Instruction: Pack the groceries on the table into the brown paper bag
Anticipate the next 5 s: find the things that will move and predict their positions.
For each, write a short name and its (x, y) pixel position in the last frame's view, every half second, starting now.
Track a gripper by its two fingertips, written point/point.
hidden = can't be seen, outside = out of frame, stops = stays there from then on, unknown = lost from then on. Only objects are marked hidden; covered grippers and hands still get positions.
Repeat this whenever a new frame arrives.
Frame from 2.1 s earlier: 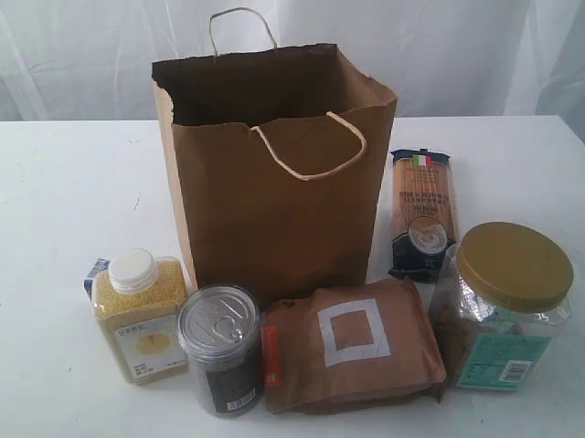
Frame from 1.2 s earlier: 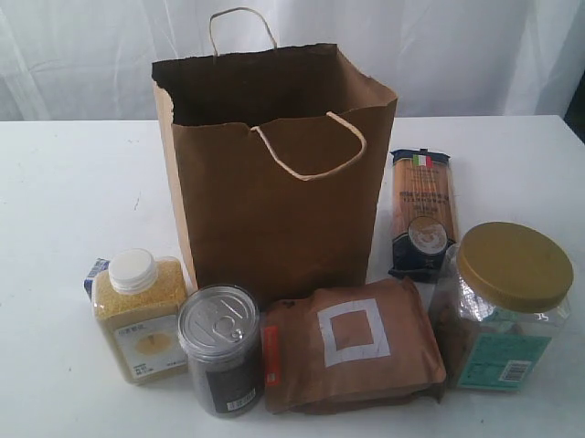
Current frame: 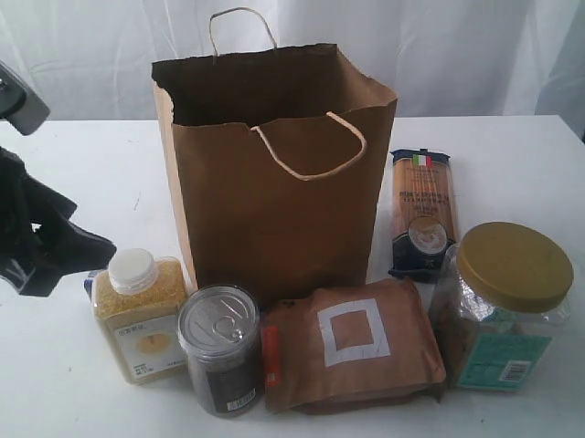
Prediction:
bottle of yellow grain: (143, 318) (143, 318) (143, 319) (146, 322) (124, 283) (82, 155) (61, 14) (62, 2) (152, 8) (180, 33) (199, 45)
robot's left gripper: (50, 139)/(105, 180) (97, 178)/(131, 238) (121, 195)/(150, 253) (141, 226)/(166, 275) (119, 212)/(147, 257) outside/(30, 24) outside outside outside outside outside

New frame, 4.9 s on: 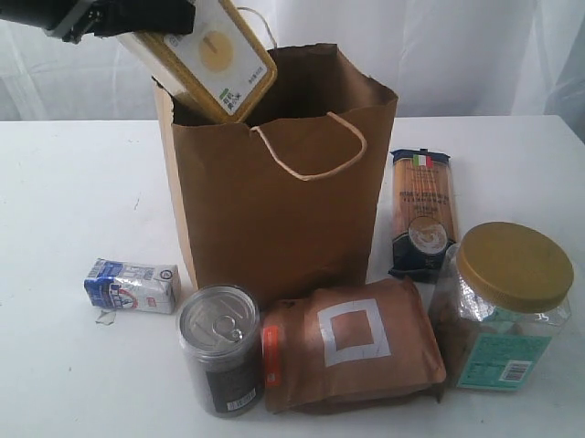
bottle of yellow grain: (197, 43) (210, 55) (221, 65) (219, 73) (218, 81) (218, 82) hidden hidden hidden hidden hidden
robot's left gripper: outside outside outside outside/(207, 6) outside/(208, 2) outside/(209, 1) outside outside outside (46, 144)/(94, 174) (115, 208)/(161, 255)

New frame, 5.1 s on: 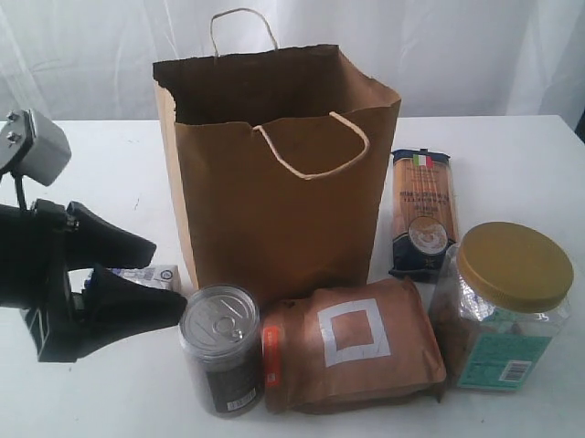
dark can with pull-tab lid: (222, 350) (222, 350) (222, 350) (224, 352) (227, 354) (227, 354) (227, 355) (227, 355) (227, 354) (219, 344) (208, 331)
robot's left gripper: (126, 211)/(170, 261) (176, 237)/(209, 305) (176, 240)/(208, 306) (179, 246)/(206, 305) (178, 248)/(213, 321) (182, 258)/(217, 329) (183, 265)/(223, 339) (199, 274)/(238, 343) (208, 279)/(247, 344) (210, 282)/(246, 337) (216, 300)/(248, 355)

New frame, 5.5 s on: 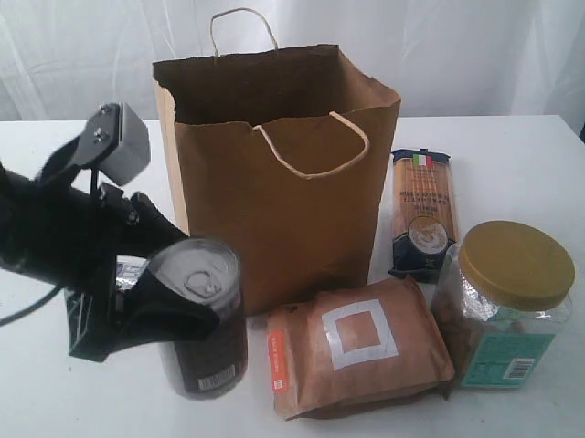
dark can with pull-tab lid: (197, 318) (119, 147) (85, 38) (120, 0) (124, 0) (138, 0) (187, 2) (235, 16) (259, 38) (277, 47) (289, 61)
robot's left gripper: (180, 198)/(212, 265) outside/(99, 38) outside outside outside outside outside outside outside outside outside/(320, 2)

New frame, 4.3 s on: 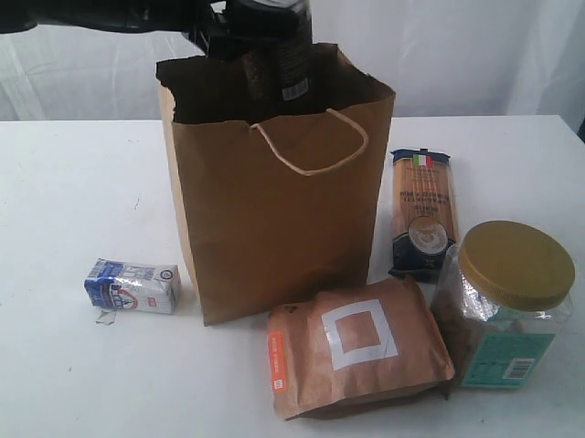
dark can with pull-tab lid: (272, 42) (285, 56) (294, 67) (299, 69) hidden hidden hidden hidden hidden hidden hidden
robot's left gripper: outside outside outside/(327, 6) outside/(329, 7) outside outside outside outside outside/(34, 162) (5, 176)/(54, 206) (25, 187)/(62, 206)

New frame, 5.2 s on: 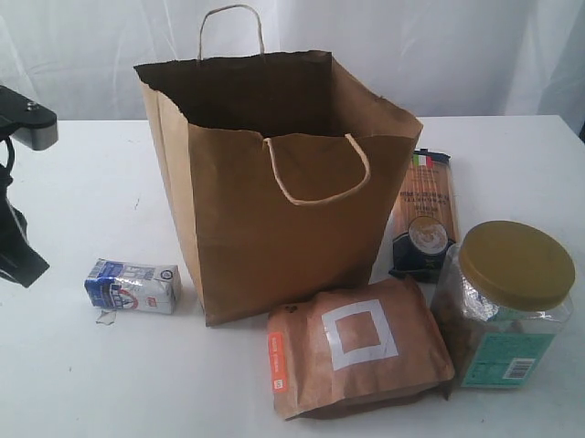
robot's left gripper: (38, 193)/(52, 201) (101, 170)/(104, 171) (128, 211)/(131, 213) (69, 215)/(73, 217) (50, 233)/(53, 234) (48, 232)/(52, 234) outside outside stops
robot's right gripper: outside outside (582, 276)/outside (549, 305)/outside (557, 275)/outside (558, 272)/outside (553, 272)/outside (550, 278)/outside (545, 289)/outside (569, 249)/outside (564, 250)/outside

